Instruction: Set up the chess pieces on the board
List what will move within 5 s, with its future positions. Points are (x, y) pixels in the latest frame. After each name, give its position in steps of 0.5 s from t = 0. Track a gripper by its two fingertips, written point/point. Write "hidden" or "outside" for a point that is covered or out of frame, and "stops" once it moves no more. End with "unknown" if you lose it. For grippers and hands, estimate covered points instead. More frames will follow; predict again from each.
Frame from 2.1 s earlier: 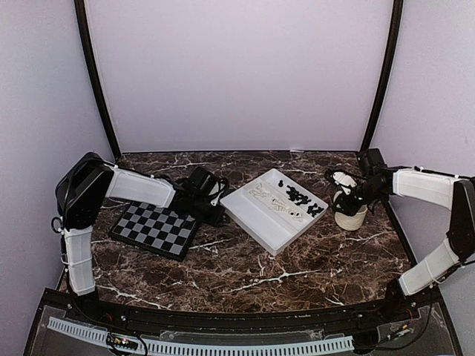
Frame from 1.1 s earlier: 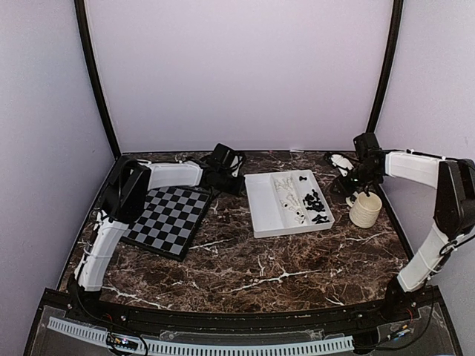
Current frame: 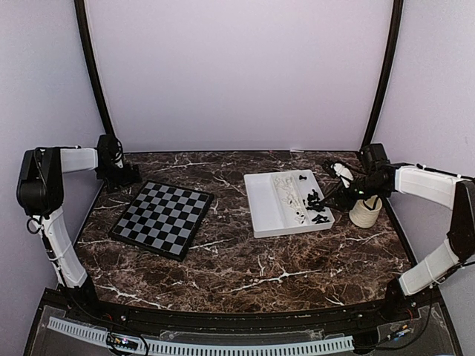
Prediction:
black and grey chessboard: (163, 218) (163, 218) (175, 222) (185, 224) (186, 225) (187, 228) (190, 243) (193, 251) stops
robot's left gripper: (121, 189)/(143, 181) (124, 203)/(145, 194) (137, 209)/(157, 202) (138, 213)/(159, 207) (163, 175)/(180, 172) (173, 185)/(187, 183) (180, 210)/(195, 209) (182, 194)/(198, 194) (188, 147)/(200, 150) (214, 151)/(226, 161) (220, 155)/(235, 163)
robot's right gripper: (322, 203)/(329, 195) (321, 204)/(328, 195) (320, 205)/(327, 196) (313, 212)/(318, 203) (269, 229)/(270, 213) (221, 258)/(220, 231) (226, 276)/(222, 248) (239, 272)/(234, 248) (278, 194)/(283, 182) (296, 192)/(300, 186) (300, 191)/(304, 185)

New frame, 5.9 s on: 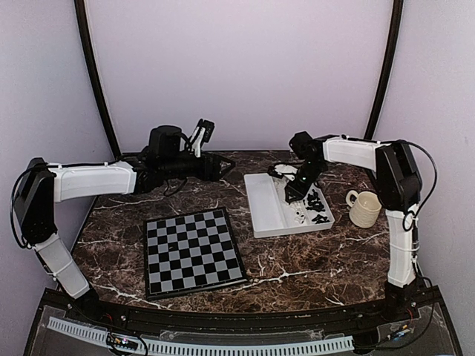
white chess piece: (292, 211) (292, 211) (292, 211) (292, 211) (292, 211) (292, 211) (292, 212) (290, 211) (286, 189) (283, 167) (271, 150)
robot's left gripper: (219, 160)/(235, 165) (219, 161)/(234, 166) (219, 162)/(234, 166) (219, 162)/(234, 167) (220, 165)/(234, 169) (220, 167)/(234, 171) (221, 169)/(235, 173) (222, 169)/(235, 174) (222, 170)/(236, 175) (239, 174)/(254, 185) (249, 150)/(267, 161)
robot's right gripper: (287, 201)/(291, 195) (287, 204)/(291, 198) (286, 206)/(290, 200) (287, 209)/(290, 204) (287, 208)/(289, 205) (289, 205)/(291, 201) (291, 214)/(293, 206) (290, 216)/(292, 210) (290, 213)/(291, 210) (284, 166)/(285, 167) (271, 143)/(271, 146)

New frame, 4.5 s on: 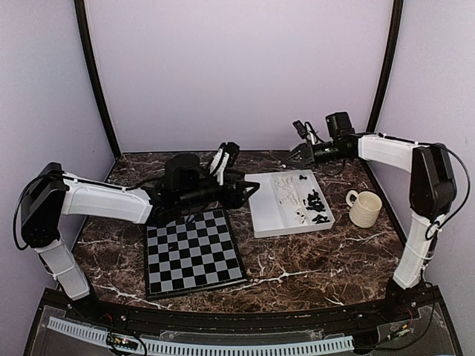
white chess piece: (283, 165) (270, 148) (266, 148) hidden hidden (223, 166) (198, 202) (153, 266) (153, 274) hidden hidden
robot's left gripper: (242, 173)/(256, 184) (249, 150)/(267, 160) (258, 147)/(271, 154) (259, 145)/(268, 150) (262, 146)/(265, 148) (227, 126)/(229, 127) (183, 232)/(185, 233) (146, 272)/(148, 273) (152, 271)/(154, 272) (151, 276)/(153, 276) (150, 275)/(156, 277)
robot's right gripper: (282, 162)/(283, 163) (271, 143)/(270, 146) (267, 143)/(265, 146) (267, 142)/(266, 145) (267, 141)/(265, 146) (294, 140)/(297, 145) (297, 161)/(303, 160) (296, 165)/(301, 163) (294, 168)/(299, 165) (293, 170)/(298, 166) (292, 172)/(297, 168)

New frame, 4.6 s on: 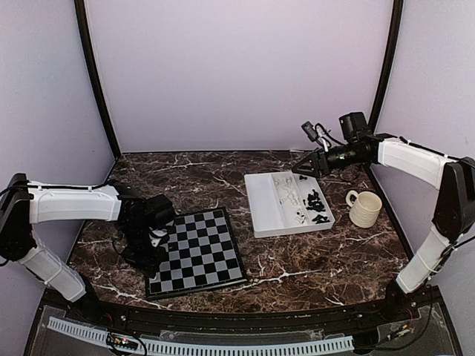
robot's left gripper: (151, 276)/(153, 276) (149, 275)/(156, 277) (160, 229)/(174, 234) (212, 181)/(225, 184) (227, 180)/(238, 182) (227, 185)/(238, 187) (225, 189)/(236, 192) (225, 190)/(235, 192) (225, 190)/(236, 193) (226, 190)/(237, 192) (228, 188)/(239, 190)
robot's right gripper: (292, 170)/(298, 166) (291, 172)/(297, 168) (295, 170)/(300, 163) (301, 198)/(304, 191) (292, 196)/(294, 189) (293, 196)/(295, 191) (291, 203)/(292, 198) (284, 200)/(288, 193) (289, 202)/(292, 197) (290, 209)/(294, 203) (295, 209)/(296, 207)

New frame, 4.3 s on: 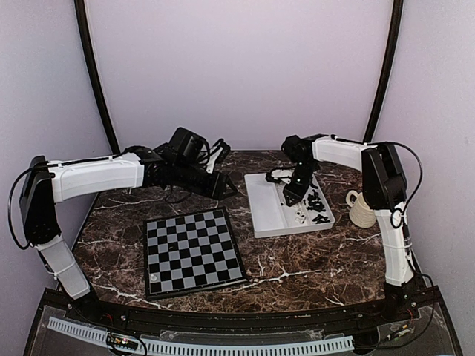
white chess piece: (289, 202) (285, 198) (281, 194) (273, 192) (265, 193) (253, 197) (208, 235) (171, 264) hidden hidden hidden
robot's left gripper: (225, 190)/(236, 192) (227, 190)/(237, 192) (238, 183)/(247, 184) (257, 189)/(264, 187) (262, 188)/(265, 187) (257, 191)/(258, 191) (206, 228)/(208, 230) (169, 259)/(171, 260) (165, 268)/(167, 269) (164, 271)/(167, 272) (164, 272)/(167, 273)
robot's right gripper: (290, 205)/(293, 200) (292, 208)/(294, 206) (295, 192)/(296, 190) (271, 199)/(272, 197) (269, 199)/(270, 197) (275, 205)/(276, 202) (293, 204)/(294, 202) stops

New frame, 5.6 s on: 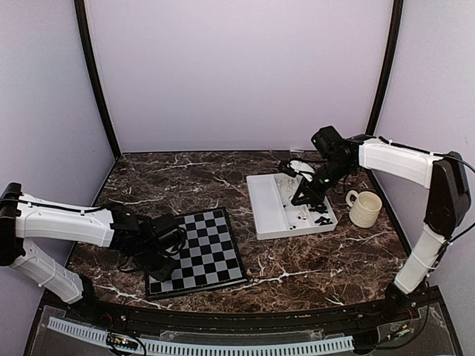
white chess piece: (290, 202) (290, 202) (290, 202) (290, 202) (290, 202) (290, 202) (271, 160) (263, 154) (254, 177) (254, 182) hidden
robot's left gripper: (164, 272)/(167, 273) (164, 272)/(167, 273) (165, 271)/(168, 273) (164, 270)/(170, 274) (162, 269)/(169, 273) (164, 266)/(172, 271) (207, 181)/(220, 188) (233, 149)/(247, 151) (247, 172)/(255, 169) (251, 183)/(257, 177) (253, 182)/(258, 178)
robot's right gripper: (293, 203)/(294, 201) (293, 203)/(294, 201) (292, 204)/(293, 201) (292, 204)/(293, 202) (292, 204)/(293, 202) (292, 204)/(293, 202) (270, 159)/(271, 158) (265, 161)/(265, 161) (259, 181)/(260, 178) (258, 184)/(259, 181) (258, 185)/(259, 182)

